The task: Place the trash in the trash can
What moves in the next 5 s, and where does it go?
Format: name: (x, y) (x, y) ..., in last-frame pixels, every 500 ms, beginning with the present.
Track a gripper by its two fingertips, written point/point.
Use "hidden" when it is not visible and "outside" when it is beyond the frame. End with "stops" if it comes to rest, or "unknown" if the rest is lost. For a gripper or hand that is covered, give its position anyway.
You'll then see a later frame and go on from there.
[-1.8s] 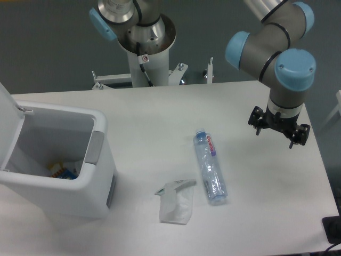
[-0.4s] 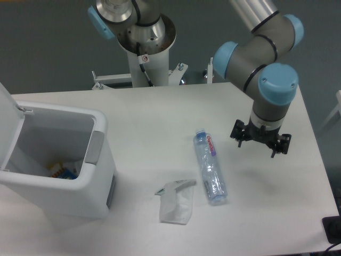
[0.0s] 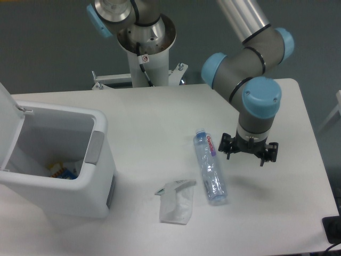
clear plastic bottle: (210, 167) (210, 167) (210, 167) (213, 167) (218, 167) (222, 167) (227, 169) (230, 176) (215, 174) (168, 161) (96, 154)
gripper: (259, 163)/(228, 157) (244, 177)/(214, 172) (235, 190)/(205, 187) (230, 188)/(206, 186) (226, 189)/(208, 188) (230, 189)/(214, 187) (235, 191)/(218, 189) (241, 194)/(221, 191) (232, 186)/(208, 179) (189, 170)/(163, 158) (97, 159)/(70, 140)

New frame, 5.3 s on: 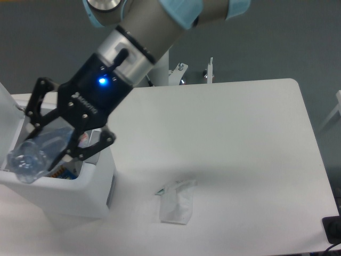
clear plastic bottle: (45, 151) (43, 162) (46, 172) (49, 174) stops
white plastic wrapper: (176, 202) (176, 202) (176, 202) (176, 202) (176, 202) (176, 202) (176, 202) (176, 202) (180, 202) (185, 202) (191, 203)
gripper: (49, 166)/(24, 145) (49, 174)/(19, 147) (94, 170)/(55, 140) (165, 178)/(126, 154) (199, 196)/(163, 182) (213, 201)/(181, 194) (203, 208)/(172, 203) (190, 208)/(164, 204) (180, 204)/(167, 202) (176, 203)/(175, 203) (179, 206)/(179, 206)

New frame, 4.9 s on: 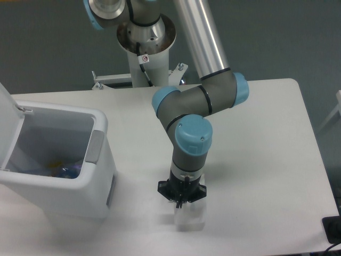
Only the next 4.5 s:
white plastic wrapper: (189, 202) (199, 205) (193, 200) (153, 180) (114, 160) (87, 159) (80, 172) (76, 181) stops
gripper: (179, 205)/(179, 205) (189, 205)/(189, 205) (191, 199)/(191, 199) (158, 178)/(158, 178) (102, 145)/(102, 145) (47, 134)/(47, 134) (57, 137)/(29, 117) (74, 142)/(41, 120) (177, 147)/(136, 133) (271, 153)/(233, 151)

